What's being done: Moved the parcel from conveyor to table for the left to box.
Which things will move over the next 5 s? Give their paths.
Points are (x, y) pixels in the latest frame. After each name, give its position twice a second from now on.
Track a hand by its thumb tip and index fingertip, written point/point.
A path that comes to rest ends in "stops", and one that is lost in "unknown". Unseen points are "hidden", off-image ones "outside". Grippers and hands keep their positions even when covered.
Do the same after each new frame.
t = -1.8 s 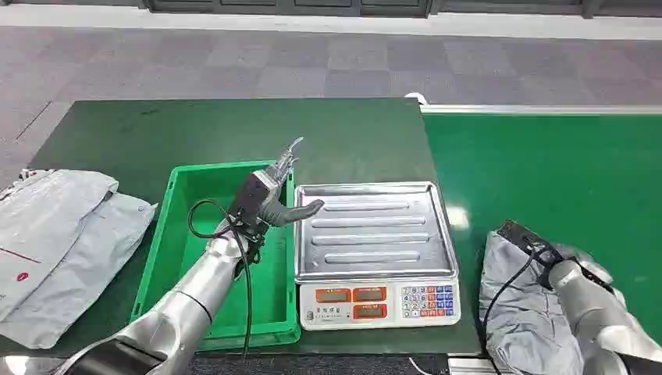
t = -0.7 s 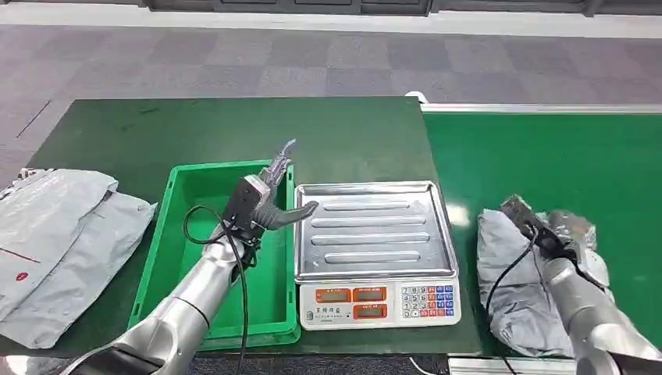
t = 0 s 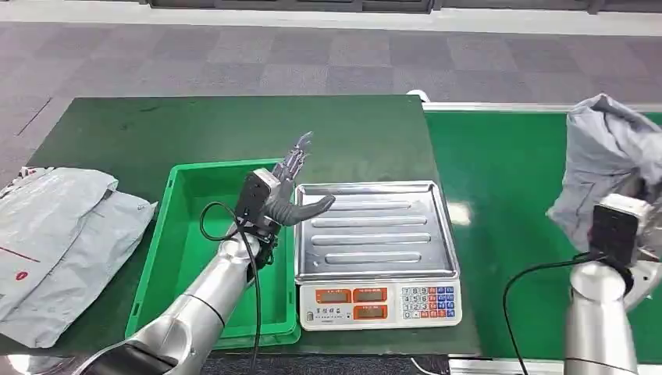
grey mailer parcel: (614, 174) (548, 73) (434, 57) (407, 114) (380, 171) (365, 205) (363, 200) (359, 196) (358, 195) (358, 195) (364, 195)
grey parcel with dark red print: hidden hidden hidden hidden hidden (654, 241) (652, 249) (649, 256) (646, 261) (643, 265) (641, 271)
left robot hand: (333, 197)/(311, 133) (337, 189)/(310, 126) (334, 185)/(304, 123) (327, 189)/(296, 127) (319, 192)/(288, 130) (314, 192)/(283, 133) (312, 192)/(280, 134) (315, 194)/(283, 135) (318, 194)/(285, 135) (324, 199)/(293, 137) (364, 233)/(376, 197)
right robot hand: (626, 186)/(654, 166) (590, 67)/(615, 31) (496, 21)/(522, 2) (441, 85)/(456, 64) (385, 150)/(389, 126) (355, 191)/(352, 166) (349, 171)/(349, 121) (374, 137)/(383, 50) (395, 112)/(415, 21) (430, 91)/(489, 1) (460, 132)/(517, 59)

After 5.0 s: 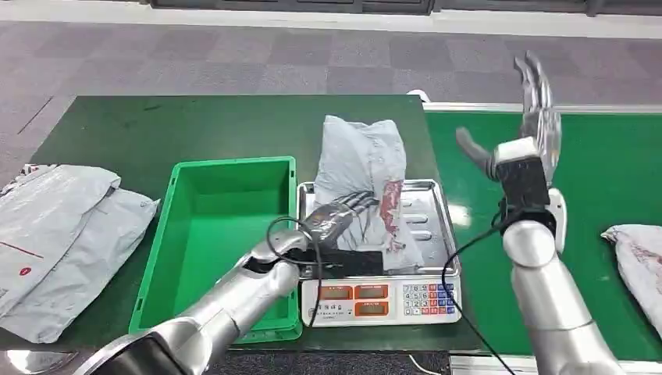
grey mailer parcel: (364, 195) (370, 193) (366, 184) (351, 161) (317, 166) (272, 191) (228, 217) (222, 227) stops
grey parcel with dark red print: (641, 271) (638, 279) (636, 283) (633, 286) (628, 289) (622, 290) (617, 292) (612, 292) (603, 293) (595, 293) (589, 293)
left robot hand: (364, 233)/(376, 197) (370, 234)/(378, 208) (364, 214)/(362, 188) (340, 186)/(328, 156) (306, 189)/(294, 157) (271, 210)/(264, 176) (237, 232)/(234, 196) (220, 230)/(178, 160) (214, 189)/(191, 147) (226, 165)/(224, 134) (248, 167)/(257, 128)
right robot hand: (460, 132)/(517, 59) (470, 176)/(525, 110) (477, 193)/(534, 130) (482, 191)/(545, 129) (492, 194)/(558, 132) (506, 200)/(573, 139) (520, 207)/(588, 146) (530, 204)/(601, 145) (555, 224)/(604, 179) (568, 257)/(603, 225) (562, 289)/(595, 263)

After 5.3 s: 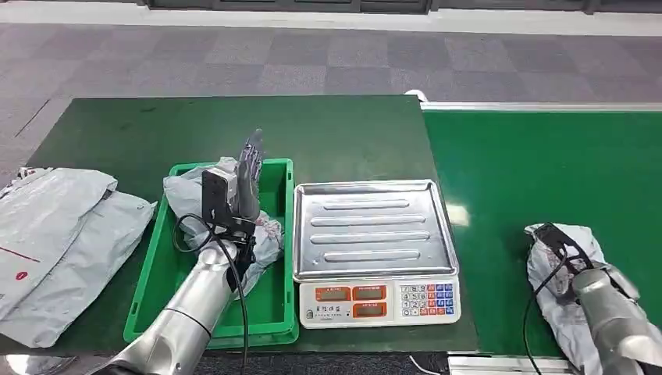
grey parcel with dark red print: (584, 295) (587, 294) (566, 237) (539, 166) (512, 95) (477, 105) (433, 149) (389, 194) (379, 201) (375, 205) (374, 205)
left robot hand: (251, 168)/(260, 131) (252, 169)/(260, 131) (270, 172)/(266, 130) (291, 177)/(273, 128) (313, 181)/(280, 127) (320, 183)/(280, 126) (320, 182)/(281, 126) (321, 181)/(281, 125) (317, 181)/(278, 125) (317, 181)/(277, 125) (328, 194)/(297, 136)
right robot hand: (559, 294)/(590, 267) (567, 286)/(594, 265) (551, 233)/(580, 217) (528, 169)/(562, 158) (505, 104)/(544, 100) (470, 113)/(502, 106) (423, 155)/(438, 140) (377, 197)/(375, 174) (358, 200)/(347, 157) (355, 201)/(344, 131) (420, 173)/(454, 96)

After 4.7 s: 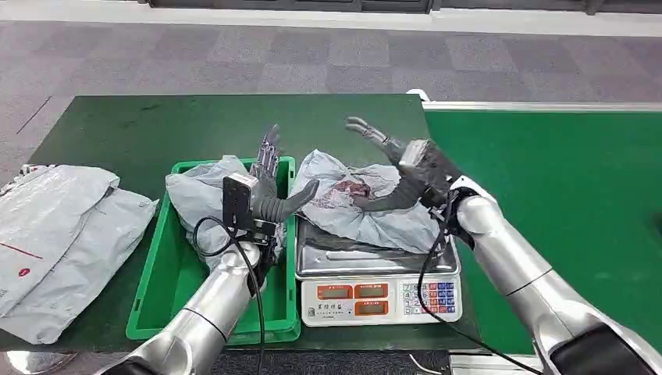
grey mailer parcel: (223, 220) (223, 220) (223, 220) (223, 220) (223, 220) (223, 220) (225, 225) (223, 232) (221, 234) (223, 234) (232, 233)
grey parcel with dark red print: (374, 205) (374, 205) (374, 207) (390, 215) (405, 223) (409, 212) (296, 199) (207, 208) (193, 214) (198, 204) (205, 215)
white parcel with bright red print: hidden (659, 222) (655, 226) (652, 230) (650, 235) (647, 239) (645, 245) (643, 253) (639, 263) (637, 270) (633, 275)
left robot hand: (317, 181)/(277, 125) (335, 203)/(310, 143) (350, 236)/(352, 191) (353, 228)/(354, 189) (356, 219)/(356, 187) (348, 204)/(345, 173) (254, 206)/(245, 177) (180, 225)/(168, 205) (168, 234)/(151, 204) (161, 231)/(124, 180) (143, 218)/(81, 161)
right robot hand: (354, 202)/(346, 125) (463, 153)/(525, 77) (476, 178)/(538, 109) (470, 173)/(530, 103) (465, 167)/(523, 97) (469, 166)/(531, 97) (497, 185)/(567, 118) (514, 200)/(586, 134) (525, 212)/(599, 148) (532, 218)/(609, 157) (542, 210)/(626, 149)

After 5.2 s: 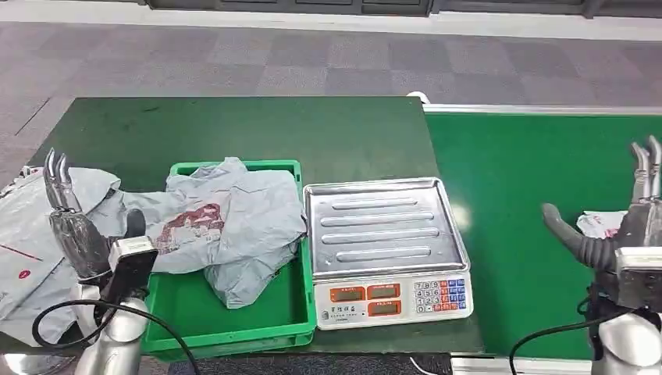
white parcel with bright red print: (632, 277) (626, 278) (621, 278) (614, 278) (605, 278) (599, 278) (591, 278) (580, 273) (569, 263) (571, 255) (602, 135)
left robot hand: (136, 211)/(64, 154) (122, 212)/(55, 151) (121, 211)/(53, 151) (121, 211)/(53, 151) (276, 163)/(260, 108) (303, 177)/(272, 120) stops
right robot hand: (546, 206)/(634, 145) (547, 205)/(635, 144) (547, 205)/(635, 144) (547, 205)/(635, 144) (602, 249)/(650, 220) (595, 274)/(635, 244) (585, 280)/(625, 245) (565, 288)/(600, 257) (550, 269)/(579, 249) (550, 259)/(574, 234) (584, 166)/(604, 143)

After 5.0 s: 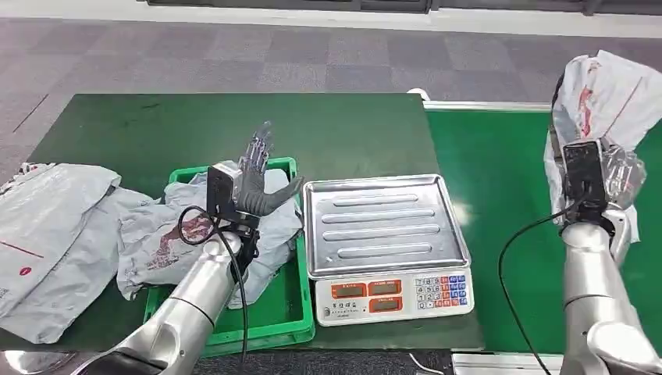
white parcel with bright red print: (602, 135) (517, 78) (352, 202) (354, 212) (357, 213) (359, 214) (358, 215) (351, 214) (345, 212) (337, 214) (335, 220)
left robot hand: (301, 178)/(269, 122) (314, 172)/(281, 113) (324, 169)/(289, 110) (326, 170)/(292, 113) (326, 170)/(292, 113) (336, 180)/(311, 114) (350, 201)/(340, 133) (370, 249)/(392, 212) (370, 249)/(379, 224) (366, 249)/(372, 225) (368, 253)/(375, 232)
right robot hand: (584, 166)/(604, 143) (490, 135)/(499, 112) (345, 221)/(339, 200) (341, 232)/(335, 211) (353, 226)/(352, 196) (413, 204)/(456, 149) (461, 186)/(540, 110) (462, 187)/(541, 109) (455, 192)/(532, 115) (454, 192)/(532, 116) (448, 199)/(518, 122)

